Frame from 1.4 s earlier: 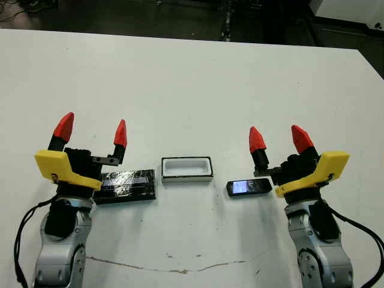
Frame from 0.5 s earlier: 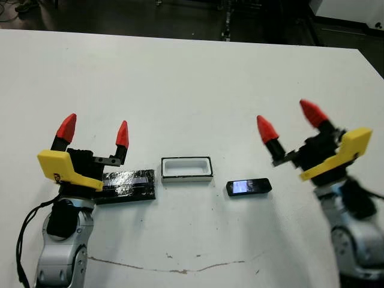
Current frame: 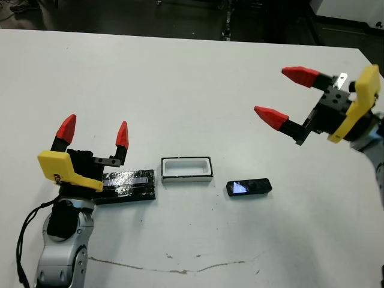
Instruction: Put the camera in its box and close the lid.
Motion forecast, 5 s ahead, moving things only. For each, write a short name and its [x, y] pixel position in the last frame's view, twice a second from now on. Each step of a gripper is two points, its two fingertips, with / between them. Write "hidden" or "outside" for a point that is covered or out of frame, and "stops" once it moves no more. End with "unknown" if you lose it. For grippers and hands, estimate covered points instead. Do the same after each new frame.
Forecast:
small black camera: [249, 187] [249, 187] [249, 187] [249, 187] [249, 187] [249, 187] [249, 187] [249, 187] [246, 181] [243, 164] [237, 125]
right gripper: [254, 107]/[281, 71] [255, 136]/[267, 99] [255, 164]/[253, 126] [255, 192]/[239, 154] [254, 195]/[237, 159] [252, 199]/[236, 163] [252, 203]/[233, 166] [248, 202]/[234, 174] [240, 192]/[234, 175] [235, 170]/[235, 157] [227, 129]/[233, 116]

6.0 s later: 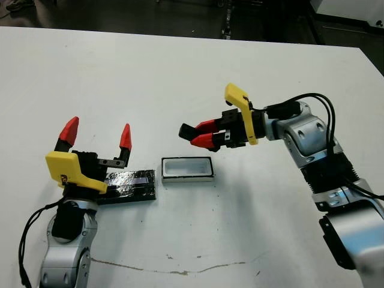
small black camera: [199, 137] [193, 147] [187, 156] [185, 161] [187, 163] [188, 164] stops
right gripper: [190, 143]/[194, 128] [184, 153]/[187, 138] [178, 162]/[179, 147] [177, 168]/[178, 153] [179, 171]/[180, 156] [181, 172]/[181, 157] [182, 172]/[182, 157] [184, 177]/[183, 157] [188, 177]/[186, 148] [202, 155]/[205, 121] [240, 140]/[257, 118]

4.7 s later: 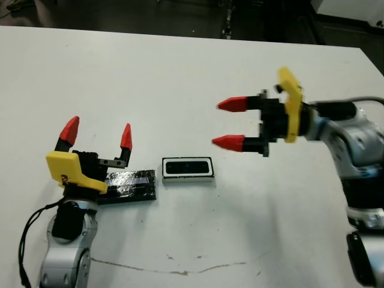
left gripper: [78, 116]/[129, 124] [68, 108]/[121, 119] [67, 84]/[113, 116] [97, 105]/[102, 155] [122, 128]/[111, 179] [130, 142]/[118, 191] [134, 154]/[122, 200] [134, 158]/[128, 201] [134, 164]/[128, 206] [135, 166]/[133, 206] [135, 167]/[135, 205]
right gripper: [211, 141]/[217, 106] [259, 139]/[284, 126] [272, 140]/[287, 137] [276, 142]/[281, 140] [278, 143]/[281, 141] stops

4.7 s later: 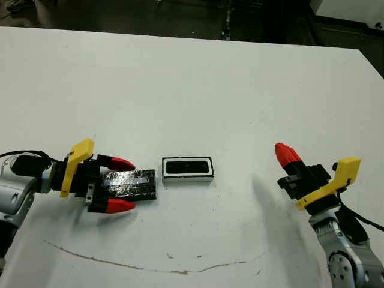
glossy black box lid: [124, 187] [125, 187] [126, 185] [127, 182] [122, 168] [124, 157] [139, 156] [154, 161] [158, 164] [164, 164] [169, 163]
left gripper: [136, 167]/[136, 206] [135, 167]/[135, 205] [133, 168]/[135, 202] [130, 169]/[136, 196] [123, 156]/[130, 183] [126, 144]/[132, 170] [142, 143]/[147, 169] [156, 147]/[161, 174] [161, 150]/[165, 177] [166, 151]/[172, 177] [171, 151]/[179, 175]

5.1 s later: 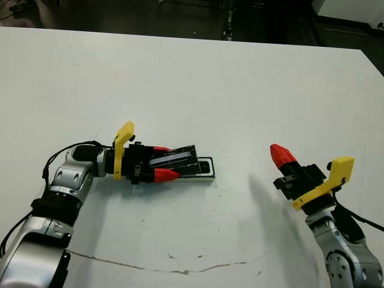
glossy black box lid: [170, 163] [178, 164] [187, 165] [192, 166] [193, 167] [192, 167] [185, 167] stops
left gripper: [172, 151]/[180, 175] [179, 151]/[187, 176] [189, 152]/[196, 178] [194, 153]/[200, 179] [195, 150]/[201, 181] [196, 146]/[202, 182] [185, 151]/[189, 188] [116, 148]/[125, 185] [81, 93]/[118, 119] [147, 106]/[168, 121] [192, 125]/[200, 131]

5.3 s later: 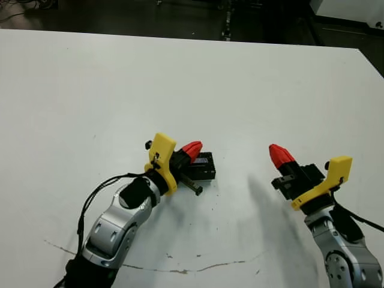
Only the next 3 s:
left gripper: [200, 142]/[202, 145] [202, 145]/[203, 148] [202, 144]/[203, 148] [193, 151]/[194, 154] [155, 142]/[158, 144] [117, 133]/[121, 134] [87, 125]/[91, 127]
right gripper: [269, 146]/[272, 144] [269, 147]/[272, 145] [268, 147]/[272, 145] [267, 148]/[271, 146] [280, 139]/[284, 138] [293, 130]/[297, 129] [303, 122]/[307, 122]

